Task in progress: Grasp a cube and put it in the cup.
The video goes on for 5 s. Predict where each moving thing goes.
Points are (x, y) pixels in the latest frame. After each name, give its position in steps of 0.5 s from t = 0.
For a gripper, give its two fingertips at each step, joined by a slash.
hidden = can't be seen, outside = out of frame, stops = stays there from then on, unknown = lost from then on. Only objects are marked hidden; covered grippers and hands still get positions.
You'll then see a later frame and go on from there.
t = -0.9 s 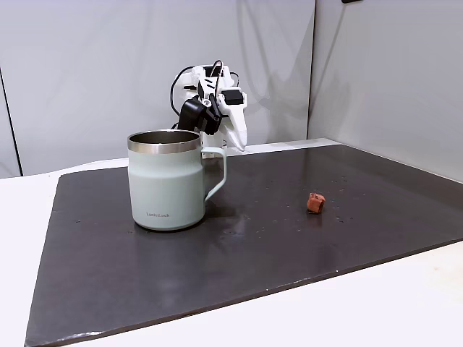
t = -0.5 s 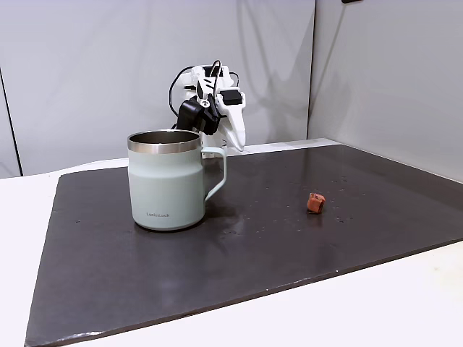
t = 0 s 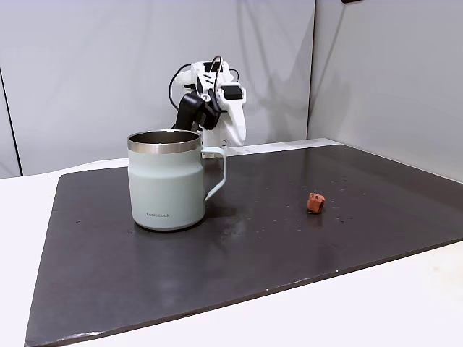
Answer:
small red-brown cube: (315, 203) (315, 203) (315, 203) (315, 203) (315, 203) (315, 203) (315, 203) (314, 198) (306, 175) (286, 124) (215, 82)
gripper: (240, 147)/(240, 147) (258, 114)/(258, 114) (270, 137)/(270, 137) (299, 152)/(299, 152) (309, 178)/(312, 177) (307, 190)/(332, 187) (308, 215)/(334, 212) (308, 220)/(323, 219) (306, 213)/(312, 212) (277, 124)/(282, 121) (210, 87)/(213, 83)

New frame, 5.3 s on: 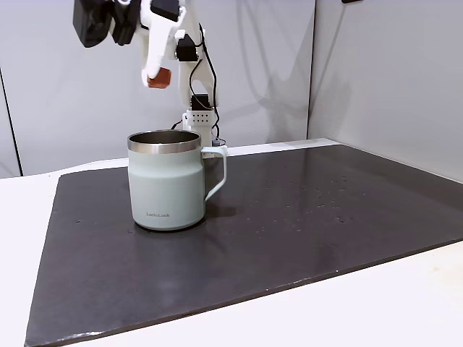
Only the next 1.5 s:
gripper: (141, 85)/(143, 82) (137, 119)/(138, 117) (139, 137)/(145, 135) (138, 137)/(148, 133)

